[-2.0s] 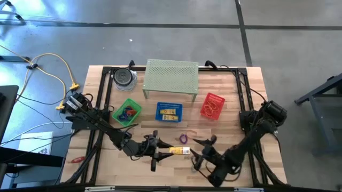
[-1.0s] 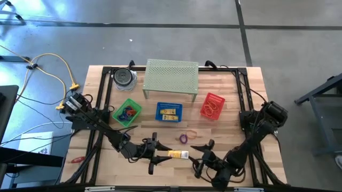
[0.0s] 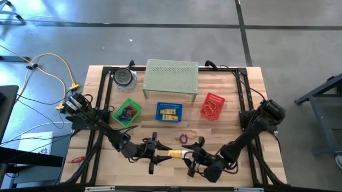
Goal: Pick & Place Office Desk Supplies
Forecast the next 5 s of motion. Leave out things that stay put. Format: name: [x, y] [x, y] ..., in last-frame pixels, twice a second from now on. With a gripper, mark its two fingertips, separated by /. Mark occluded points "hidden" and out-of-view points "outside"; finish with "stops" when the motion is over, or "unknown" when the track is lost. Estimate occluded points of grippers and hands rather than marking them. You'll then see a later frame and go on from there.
yellow and white staple box: [178, 154] [178, 155] [178, 155] [178, 155] [177, 153] [175, 136] [173, 137] [173, 138] [173, 137] [173, 134] [173, 130]
robot's left gripper: [172, 151]/[172, 157] [172, 151]/[172, 157] [172, 151]/[172, 158] [172, 151]/[172, 158] [171, 149]/[171, 156] [168, 132]/[170, 138] [165, 136]/[167, 143] [166, 138]/[167, 145] [165, 137]/[167, 143] stops
robot's right gripper: [178, 155]/[182, 147] [178, 158]/[178, 157] [181, 161]/[181, 161] [187, 162]/[187, 162] [189, 159]/[189, 159] [188, 152]/[188, 152] [183, 155]/[183, 154] [175, 152]/[178, 142] [170, 145]/[172, 137] [169, 141]/[171, 135] [172, 140]/[172, 140]

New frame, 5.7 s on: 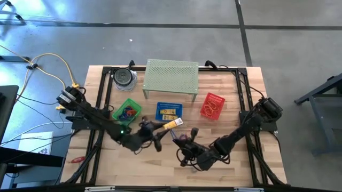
yellow and white staple box: [173, 124] [172, 119] [168, 123] [166, 133] [167, 137] stops
blue rubber band: [173, 134] [171, 129] [170, 132] [174, 138] [175, 142] [177, 141] [183, 136] [197, 123] [206, 114] hidden hidden
robot's left gripper: [166, 123]/[169, 127] [165, 116]/[169, 120] [161, 112]/[167, 117] [163, 114]/[168, 120] [163, 121]/[167, 129] [164, 126]/[167, 134] [165, 133]/[167, 141] [163, 134]/[165, 142] stops
robot's right gripper: [174, 141]/[174, 141] [172, 136]/[172, 136] [172, 135]/[172, 135] [173, 138]/[173, 138] [174, 141]/[174, 141] [177, 141]/[177, 140] [184, 136]/[184, 136] [196, 121]/[196, 121] [214, 109]/[214, 108] [217, 104]/[217, 104] [213, 107]/[215, 106]

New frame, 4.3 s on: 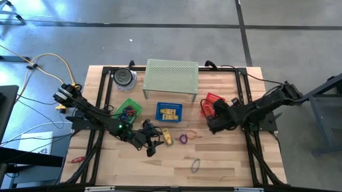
robot's left gripper: [163, 134]/[165, 142] [163, 137]/[164, 144] [163, 137]/[164, 145] [163, 138]/[163, 146] [159, 141]/[160, 150] [162, 143]/[162, 153] [162, 140]/[164, 152] [164, 142]/[166, 153] [167, 142]/[166, 155] [170, 139]/[166, 151] [171, 138]/[166, 149]
robot's right gripper: [219, 105]/[219, 105] [214, 107]/[214, 107] [212, 103]/[216, 101] [209, 105]/[212, 103] [202, 131]/[204, 128] [200, 136]/[201, 132] [199, 136]/[201, 133] [199, 138]/[200, 134] [197, 141]/[198, 137] [197, 142]/[198, 138] [196, 144]/[198, 140]

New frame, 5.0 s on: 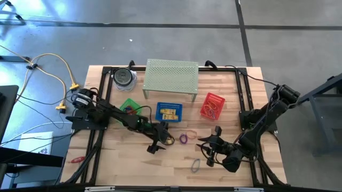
yellow and white staple box: [167, 137] [167, 137] [166, 138] [166, 139] [166, 139] [166, 140] [167, 141] [167, 141] stops
robot's left gripper: [171, 138]/[166, 149] [172, 134]/[167, 145] [168, 132]/[165, 143] [167, 134]/[164, 146] [166, 138]/[165, 149] [166, 138]/[164, 149] [166, 135]/[165, 146] [163, 138]/[163, 148] [159, 137]/[160, 147] [160, 138]/[161, 147] [160, 140]/[161, 145]

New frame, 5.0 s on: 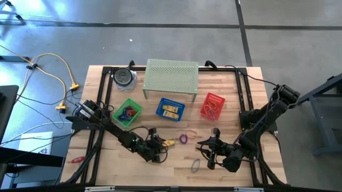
yellow and white staple box: [167, 143] [161, 141] [166, 118] [168, 115] [169, 111] [170, 108] stops
robot's left gripper: [160, 140]/[161, 145] [161, 139]/[161, 144] [165, 117]/[165, 122] [171, 108]/[171, 112] [170, 102]/[171, 108] [173, 104]/[174, 111] [168, 124]/[167, 131] [163, 138]/[162, 145] [164, 142]/[163, 149] [165, 145]/[164, 152] [165, 145]/[163, 153]
robot's right gripper: [196, 148]/[197, 144] [195, 150]/[195, 146] [192, 150]/[193, 146] [186, 156]/[187, 151] [186, 157]/[187, 153] [187, 164]/[187, 159] [190, 175]/[189, 171] [182, 171]/[180, 166] [183, 152]/[183, 147] [191, 155]/[191, 150] [191, 145]/[191, 141]

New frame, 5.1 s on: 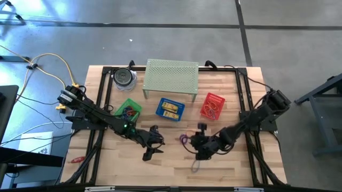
robot's right gripper: [189, 142]/[189, 138] [191, 134]/[193, 131] [190, 134]/[191, 131] [189, 131]/[191, 128] [188, 130]/[189, 127] [186, 130]/[187, 127] [189, 130]/[190, 127] [190, 130]/[190, 130] [191, 133]/[191, 133] [208, 121]/[208, 121] [216, 107]/[216, 107]

